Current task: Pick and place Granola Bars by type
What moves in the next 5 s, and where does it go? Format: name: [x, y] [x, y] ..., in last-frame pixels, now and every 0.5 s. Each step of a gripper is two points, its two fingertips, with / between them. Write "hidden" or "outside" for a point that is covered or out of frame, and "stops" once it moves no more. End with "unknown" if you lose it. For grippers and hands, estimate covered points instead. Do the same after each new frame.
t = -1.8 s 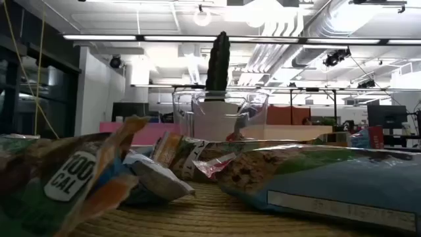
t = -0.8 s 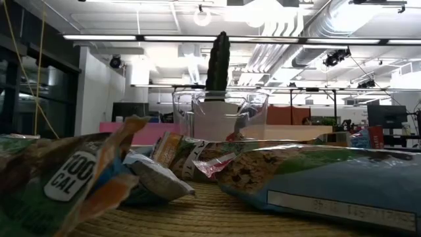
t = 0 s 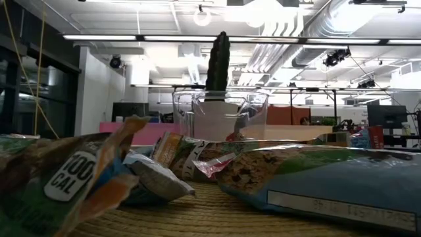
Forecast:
robot's right gripper: outside outside outside outside outside outside [298, 5]/[298, 6] [329, 40]/[329, 40] [325, 85]/[327, 90] [303, 106]/[313, 122] [294, 119]/[301, 134]

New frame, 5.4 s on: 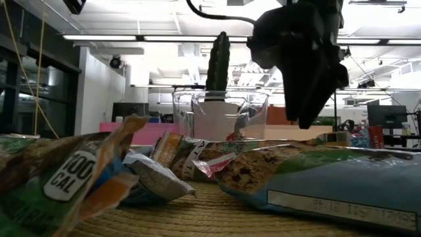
silver and orange granola bar: hidden hidden hidden hidden hidden hidden hidden hidden hidden [291, 57] [281, 57]
robot's right gripper: [291, 123]/[302, 129] [297, 134]/[311, 140] [294, 141]/[308, 146] [294, 161]/[308, 164] [301, 163]/[315, 164] [304, 162]/[318, 162] [300, 161]/[313, 162] [297, 159]/[306, 159] [292, 141]/[297, 142] [269, 54]/[273, 57] [271, 50]/[273, 52]

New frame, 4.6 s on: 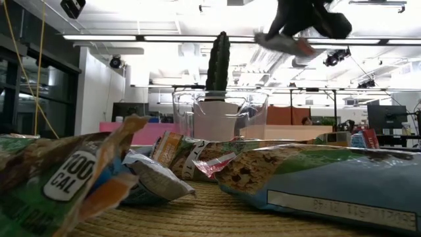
silver and orange granola bar: [286, 45] [280, 60] [285, 99] [289, 115] hidden hidden hidden hidden hidden hidden hidden
robot's right gripper: [267, 42]/[271, 45] [273, 59]/[276, 60] [279, 97]/[281, 97] [282, 114]/[284, 114] [286, 135]/[289, 135] [289, 137]/[296, 138] [281, 97]/[289, 101] [275, 23]/[280, 33] outside outside [253, 25]/[258, 44]

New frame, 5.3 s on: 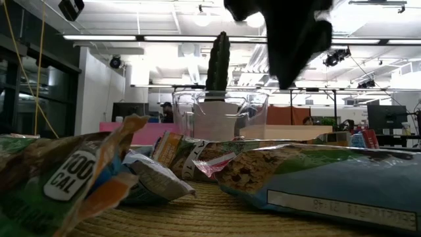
pale wrapped granola bar: hidden hidden hidden hidden hidden hidden [247, 37] [225, 36] [232, 67] [228, 102] [232, 105]
robot's right gripper: [277, 83]/[284, 92] [310, 144]/[317, 146] [296, 164]/[308, 165] [304, 175]/[313, 173] [306, 172]/[311, 171] [293, 125]/[297, 127] [237, 29]/[241, 35] [223, 42]/[227, 46] [225, 71]/[230, 74] [221, 103]/[226, 105] [228, 110]/[233, 112]

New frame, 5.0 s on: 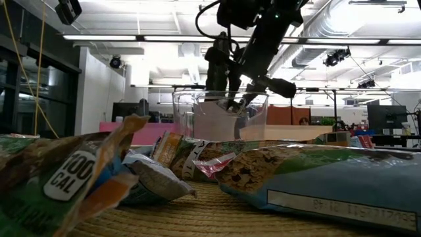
robot's right gripper: [228, 110]/[233, 112] [233, 113]/[242, 117] [229, 91]/[238, 95] [216, 12]/[221, 22] outside/[258, 2] [325, 29]/[317, 50] [363, 95]/[340, 115] [346, 126]/[327, 136] [353, 167]/[333, 169] [350, 168]/[333, 170] [351, 169]/[343, 170]

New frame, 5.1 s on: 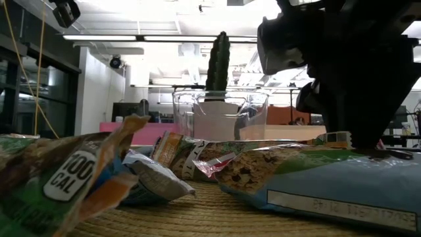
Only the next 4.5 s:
blue granola bar with red end: [316, 153] [294, 124] [255, 62] [227, 13] [241, 12] [264, 21] [269, 54] [274, 86] [278, 118] hidden
robot's right gripper: [351, 169]/[344, 170] [328, 138]/[324, 141] [269, 65]/[269, 71] [226, 12]/[228, 20] outside [261, 29]/[264, 30] [288, 74]/[291, 74] [284, 100]/[286, 100] [273, 126]/[276, 126] [278, 128]/[281, 128]

